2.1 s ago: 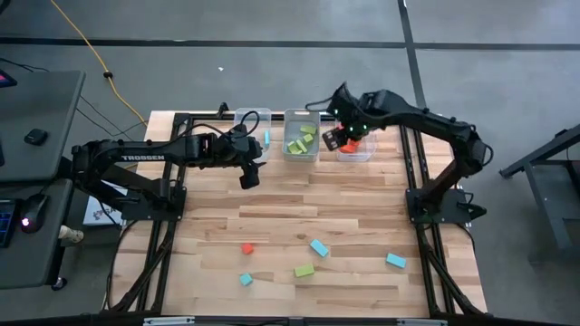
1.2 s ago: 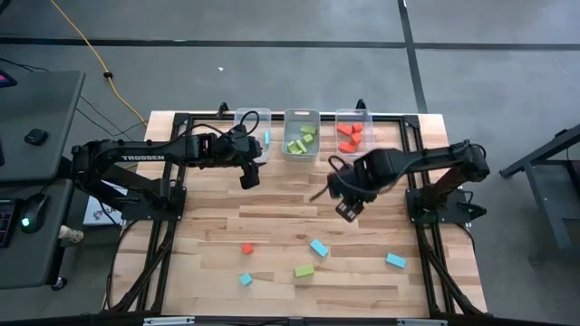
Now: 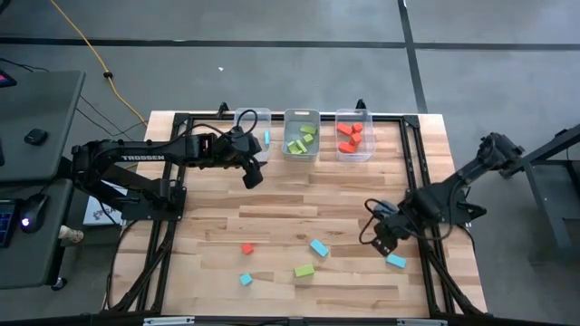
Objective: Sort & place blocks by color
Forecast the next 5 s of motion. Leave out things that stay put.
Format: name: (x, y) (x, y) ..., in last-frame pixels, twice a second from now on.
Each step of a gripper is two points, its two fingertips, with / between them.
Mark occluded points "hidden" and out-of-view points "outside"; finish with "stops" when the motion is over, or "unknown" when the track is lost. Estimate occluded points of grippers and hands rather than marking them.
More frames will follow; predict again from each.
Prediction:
blue rectangular block: (396, 260) hidden (396, 260) (396, 260) hidden (379, 253) (356, 225) (335, 168) (313, 152) (289, 148) (286, 151)
robot's left gripper: (262, 151)/(266, 162) (262, 153)/(267, 164) (262, 153)/(267, 164) (262, 153)/(267, 164) (262, 153)/(267, 164) (263, 156)/(267, 166) (271, 157)/(277, 164) (280, 137)/(286, 141) (276, 126)/(283, 131) (274, 140)/(280, 145) (273, 152)/(278, 156)
robot's right gripper: (384, 244)/(392, 235) (393, 256)/(401, 245) (399, 269)/(406, 258) (397, 269)/(403, 257) (398, 269)/(402, 262) (386, 267)/(390, 263) (354, 236)/(358, 233) (329, 174)/(334, 171) (313, 146)/(318, 143) (294, 152)/(298, 147) (290, 163)/(292, 157)

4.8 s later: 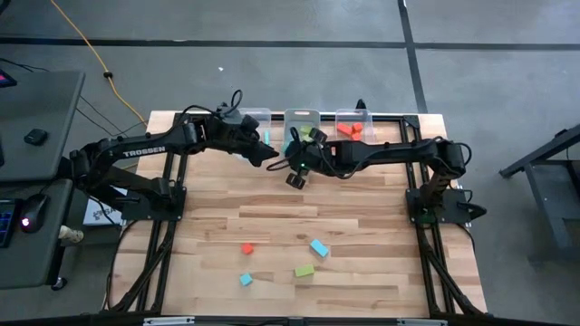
blue rectangular block: (287, 149) (285, 153) (285, 156) (285, 155) (285, 155) (284, 156) (280, 153) (255, 133) hidden hidden hidden
robot's left gripper: (274, 150)/(278, 154) (275, 162)/(280, 165) (280, 159)/(285, 161) (281, 159)/(285, 161) (282, 159)/(283, 159) (283, 160)/(283, 160) (277, 154)/(278, 154) (253, 132)/(254, 133) (248, 132)/(248, 133) stops
robot's right gripper: (291, 157)/(294, 151) (286, 164)/(288, 158) (288, 167)/(290, 161) (287, 167)/(289, 161) (288, 166)/(289, 160) (286, 167)/(290, 157) (287, 164)/(294, 149) (289, 158)/(297, 145) (289, 158)/(297, 144) (289, 158)/(297, 144) (292, 179)/(299, 166)

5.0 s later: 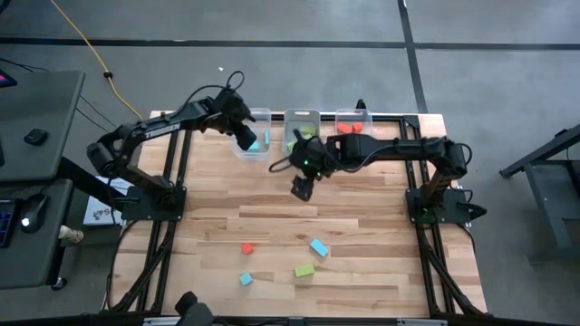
robot's left gripper: (246, 128)/(251, 134) (244, 138)/(250, 143) (252, 161)/(257, 165) (246, 177)/(252, 182) (244, 179)/(250, 185) (244, 179)/(250, 185) (244, 179)/(250, 185) (244, 179)/(250, 185) (238, 175)/(245, 181) (238, 172)/(244, 178) (239, 170)/(244, 177)
robot's right gripper: (293, 182)/(300, 168) (304, 222)/(304, 207) (304, 244)/(300, 228) (302, 268)/(296, 252) (302, 275)/(298, 259) (306, 277)/(303, 261) (305, 272)/(304, 266) (295, 251)/(293, 245) (301, 218)/(299, 212) (297, 167)/(297, 160) (293, 120)/(297, 115)

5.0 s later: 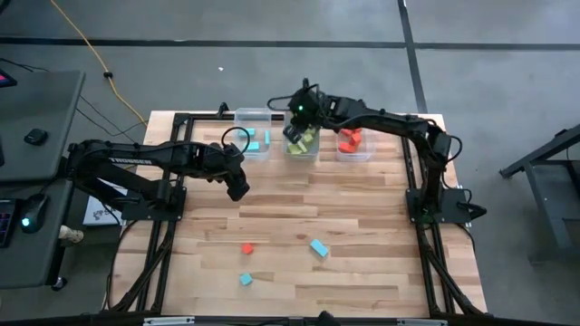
robot's left gripper: (239, 170)/(244, 177) (241, 169)/(245, 177) (241, 169)/(245, 177) (241, 169)/(245, 177) (241, 170)/(245, 178) (241, 179)/(245, 186) (238, 193)/(244, 201) (236, 209)/(243, 217) (240, 230)/(247, 238) (243, 239)/(251, 246) (244, 243)/(252, 250)
robot's right gripper: (293, 120)/(297, 115) (293, 123)/(298, 121) (294, 136)/(298, 134) (296, 132)/(303, 129) (294, 134)/(301, 131) (298, 133)/(305, 128) (304, 133)/(311, 127) stops

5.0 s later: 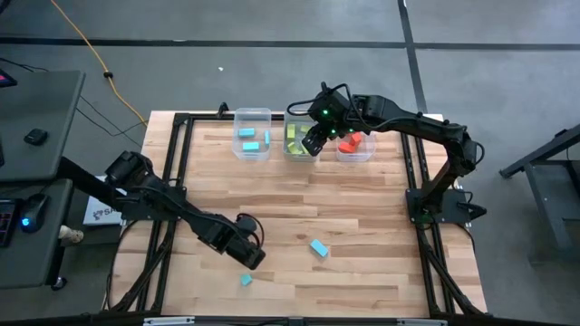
red cube: hidden hidden hidden hidden hidden hidden hidden (289, 186) (286, 179) (283, 171) (283, 165)
robot's left gripper: (244, 243)/(252, 250) (244, 243)/(252, 250) (243, 243)/(251, 250) (243, 245)/(250, 252) (244, 246)/(249, 250) (249, 246)/(252, 249) (275, 219)/(277, 222) (288, 183)/(288, 186) (286, 170)/(284, 173) (281, 167)/(278, 169) (282, 163)/(280, 166)
robot's right gripper: (307, 136)/(313, 129) (307, 136)/(313, 129) (307, 137)/(313, 130) (307, 137)/(313, 130) (307, 137)/(313, 130) (306, 138)/(312, 131) (310, 141)/(315, 134) (321, 142)/(325, 136) (313, 154)/(317, 147) (297, 152)/(301, 146) (294, 154)/(298, 145)

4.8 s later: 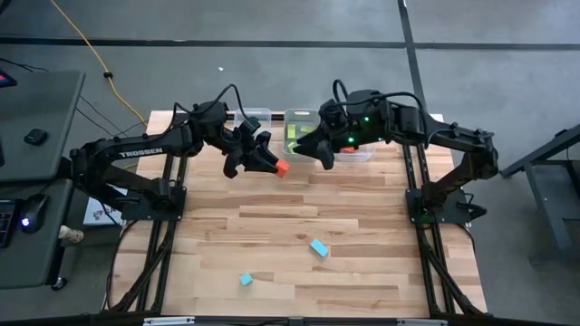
red cube: (282, 168) (285, 160) (288, 154) (288, 155) (287, 155) (287, 156) (286, 156) hidden hidden hidden (343, 128)
robot's left gripper: (280, 167)/(278, 169) (285, 156)/(284, 158) (286, 153)/(285, 155) (286, 156)/(285, 158) (286, 156)/(285, 159) (286, 156)/(284, 159) (288, 154)/(284, 160) (287, 144)/(283, 151) stops
robot's right gripper: (293, 149)/(296, 142) (294, 156)/(298, 146) (291, 156)/(296, 147) (286, 160)/(290, 150) (287, 159)/(289, 153) (286, 159)/(288, 154) (286, 157)/(288, 153) (290, 158)/(293, 154) (330, 145)/(335, 141) (358, 124)/(364, 120) (356, 129)/(361, 124)

